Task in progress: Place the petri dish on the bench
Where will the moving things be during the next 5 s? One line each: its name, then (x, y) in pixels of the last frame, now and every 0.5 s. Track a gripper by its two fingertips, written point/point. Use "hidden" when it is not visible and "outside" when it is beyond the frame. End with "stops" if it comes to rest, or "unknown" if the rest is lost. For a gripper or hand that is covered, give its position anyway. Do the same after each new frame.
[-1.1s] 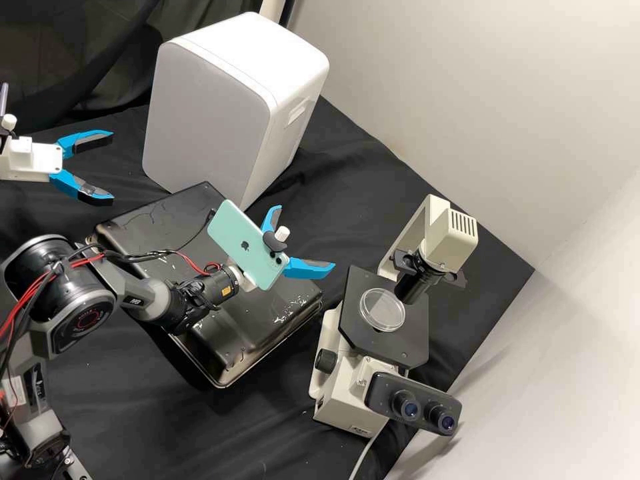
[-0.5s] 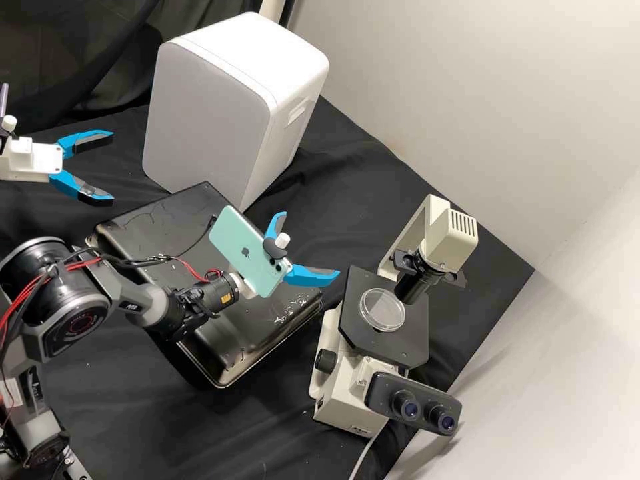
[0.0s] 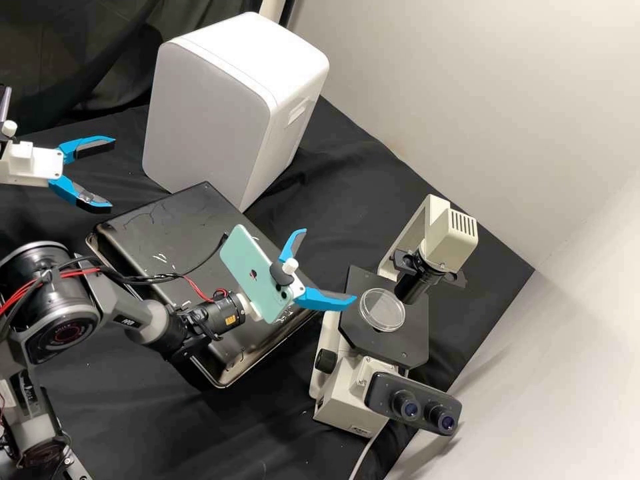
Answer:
right gripper: (306, 229)/(356, 298) (317, 250)/(364, 321) (326, 255)/(371, 324) (342, 263)/(385, 334) (357, 270)/(398, 343) (366, 269)/(407, 341) (376, 269)/(417, 340) (379, 270)/(419, 338) (384, 273)/(420, 333) (387, 276)/(419, 330) (378, 275)/(408, 329)

